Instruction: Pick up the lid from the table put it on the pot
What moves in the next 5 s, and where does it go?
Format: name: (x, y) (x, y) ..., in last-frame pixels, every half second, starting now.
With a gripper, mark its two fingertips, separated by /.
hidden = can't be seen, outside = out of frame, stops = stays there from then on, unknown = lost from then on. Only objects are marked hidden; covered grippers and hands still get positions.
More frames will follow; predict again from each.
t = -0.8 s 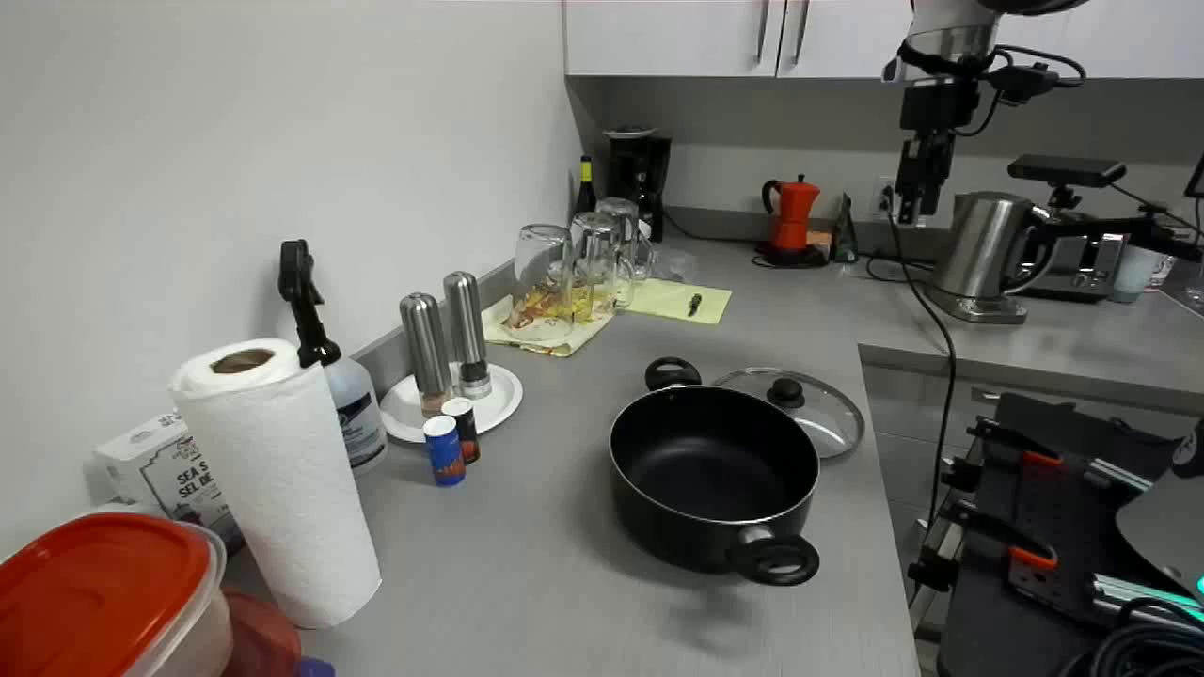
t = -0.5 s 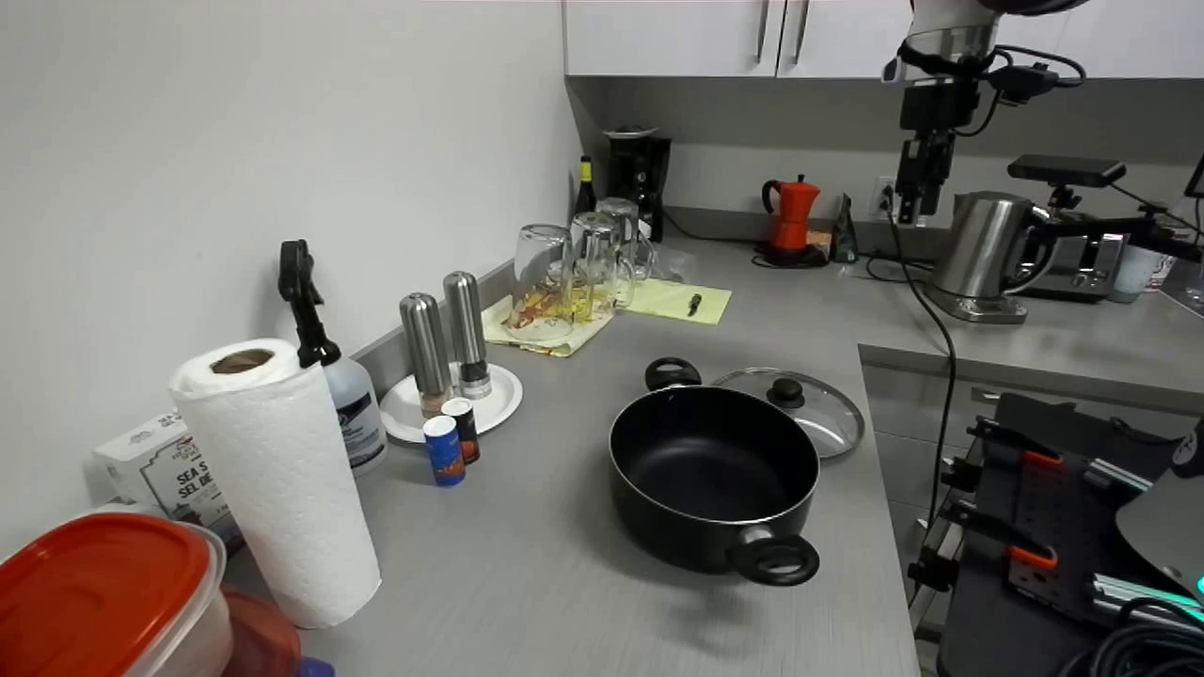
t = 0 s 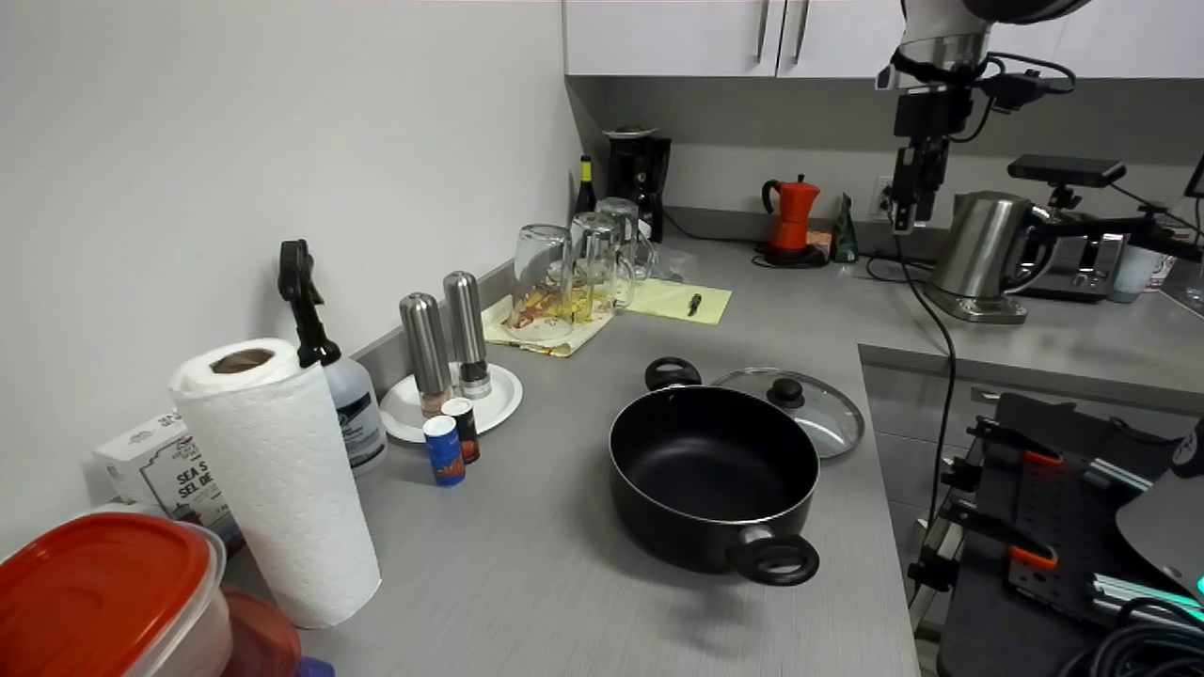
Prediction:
glass lid with black knob: (786, 412) (786, 412) (786, 412) (786, 412) (786, 412) (786, 412) (786, 412) (786, 412) (788, 410) (797, 375) (796, 324)
gripper: (921, 219)/(902, 233) (882, 249)/(865, 267) (843, 295)/(825, 316) (819, 328)/(801, 350) (802, 356)/(783, 378) (793, 373)/(772, 394) (796, 375)/(774, 396) (796, 384)/(779, 401) (792, 386)/(780, 397) (804, 354)/(793, 365) (807, 293)/(797, 306)

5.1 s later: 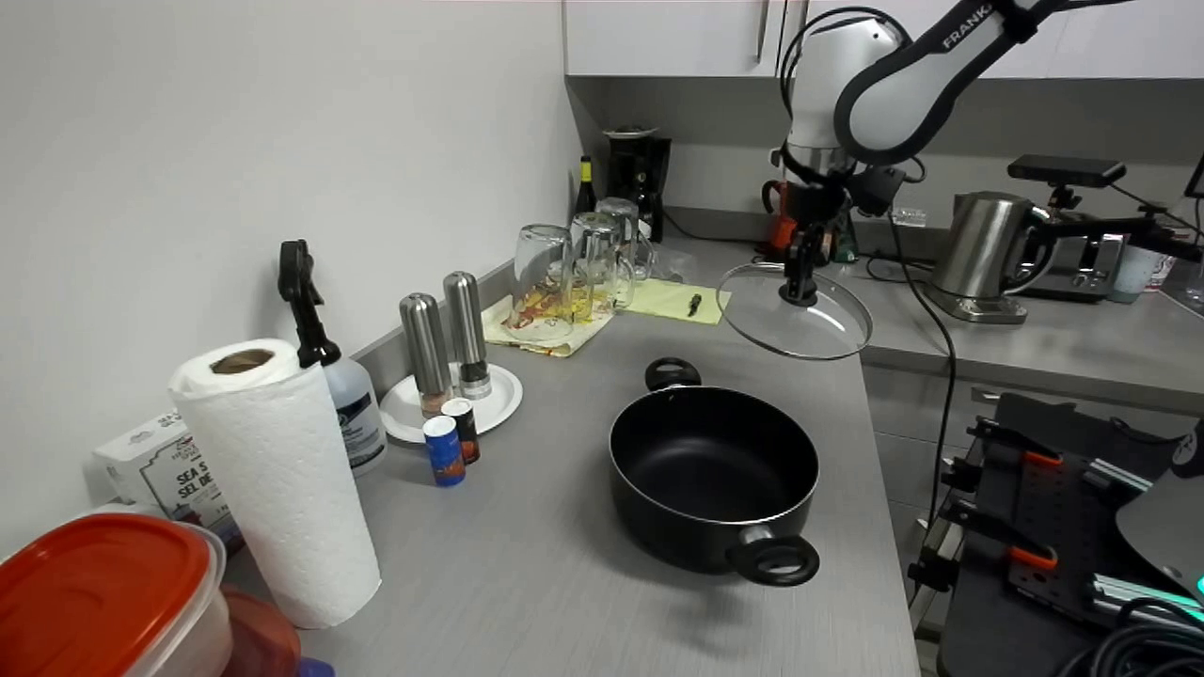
glass lid with black knob: (794, 310) (766, 303) (741, 337) (716, 374) (707, 404) (702, 424) (704, 434) (714, 444) (721, 450) stops
gripper: (803, 284)/(794, 297) (771, 270)/(768, 286) (733, 294)/(735, 313) (708, 336)/(715, 355) (700, 363)/(709, 383) (693, 383)/(705, 405) (694, 392)/(706, 414) (700, 397)/(714, 420) (712, 406)/(729, 429) (710, 400)/(735, 433) (706, 391)/(739, 434)

